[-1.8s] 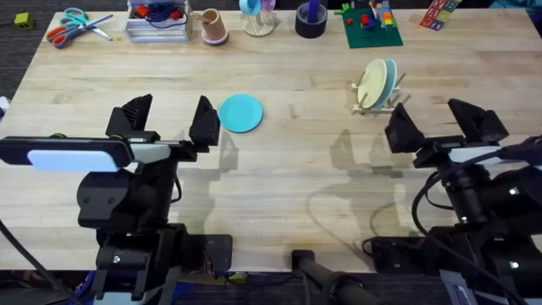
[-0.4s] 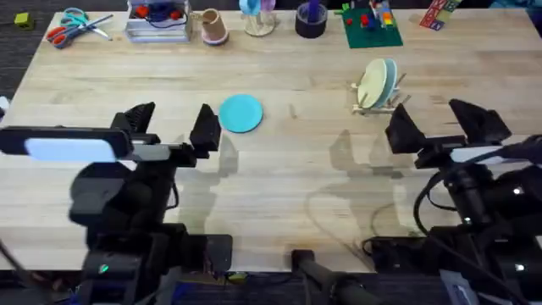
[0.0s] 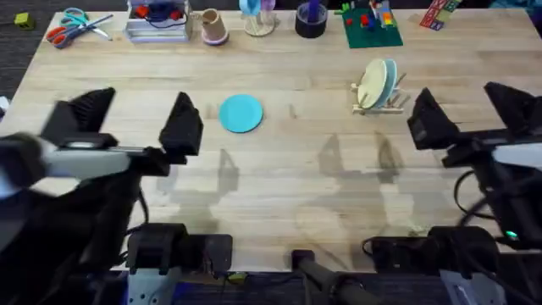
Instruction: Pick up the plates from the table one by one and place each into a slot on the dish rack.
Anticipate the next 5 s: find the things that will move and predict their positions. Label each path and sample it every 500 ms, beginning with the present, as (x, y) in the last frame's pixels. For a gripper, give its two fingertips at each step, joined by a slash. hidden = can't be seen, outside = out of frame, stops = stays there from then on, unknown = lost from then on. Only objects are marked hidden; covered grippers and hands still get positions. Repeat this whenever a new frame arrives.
robot's left gripper: (113, 89)/(177, 92) (77, 79)/(155, 84) (61, 35)/(145, 40) (81, 33)/(157, 32) (100, 43)/(169, 41) (115, 43)/(146, 42) (131, 47)/(131, 47) (151, 51)/(151, 51) (195, 79)/(195, 79) (214, 97)/(214, 97) (224, 104)/(225, 103)
robot's right gripper: (429, 91)/(488, 87) (479, 85)/outside (492, 42)/outside (483, 26)/outside (463, 46)/(531, 44) stops

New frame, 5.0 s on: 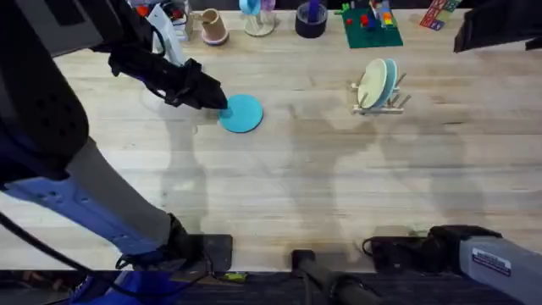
robot's left gripper: (224, 104)/(225, 103) (231, 109)/(231, 109) (232, 108)/(232, 108) stops
robot's right gripper: (463, 45)/(532, 43) (464, 45)/(532, 43) (464, 45)/(532, 43) (459, 44)/(524, 43) (400, 40)/(444, 49) (312, 48)/(350, 55) (269, 88)/(302, 90) (253, 98)/(284, 99) (240, 93)/(270, 99) (241, 94)/(263, 100) (250, 100)/(250, 101)

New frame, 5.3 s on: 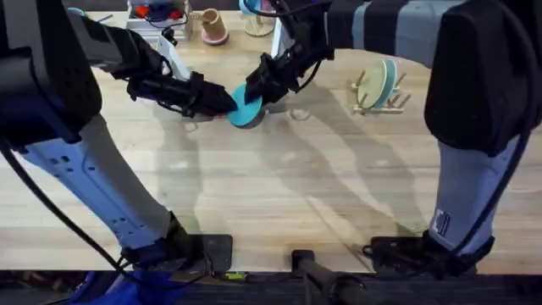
turquoise plate: (245, 104) (246, 104) (264, 87) (324, 69) (384, 51) (436, 37) (456, 42) (476, 47) (473, 48) (470, 49) (467, 49)
robot's left gripper: (235, 106)/(235, 106) (229, 104)/(229, 104) (214, 77)/(214, 77) (191, 69)/(191, 69) (161, 86)/(161, 86) (144, 94)/(144, 94) (114, 94)/(174, 94) (113, 94)/(174, 94) (121, 119)/(179, 117) (123, 131)/(182, 129) (123, 131)/(182, 129)
robot's right gripper: (251, 103)/(251, 103) (251, 100)/(251, 100) (269, 84)/(269, 84) (300, 50)/(300, 50) (369, 33)/(369, 33) (454, 34)/(454, 34) (484, 48)/(484, 48) (485, 48)/(485, 48) (517, 43)/(517, 43) (504, 49)/(504, 49) (476, 48)/(476, 48)

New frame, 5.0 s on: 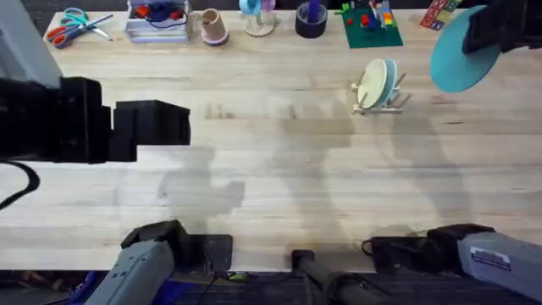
turquoise plate: (467, 49) (459, 51) (445, 55) (431, 58) (427, 58) (423, 60) (418, 62) (413, 68) (407, 74) (402, 79) (396, 82)
robot's right gripper: (476, 48)/(476, 48) (477, 48)/(477, 48) (453, 50)/(453, 50) (435, 56)/(435, 56) (435, 53)/(435, 53) (429, 58)/(429, 58) (423, 59)/(423, 59) (418, 63)/(418, 63) (414, 67)/(414, 67) (405, 76)/(405, 76) (401, 76)/(409, 76)

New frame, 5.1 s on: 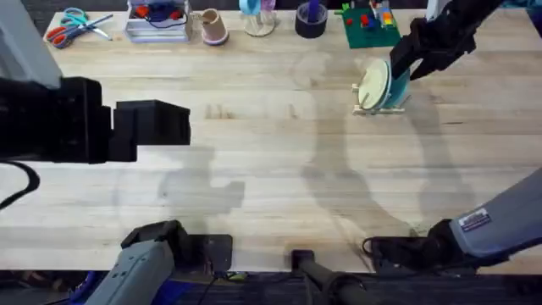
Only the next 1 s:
robot's right gripper: (399, 76)/(411, 76) (399, 78)/(412, 78) (416, 63)/(429, 64)

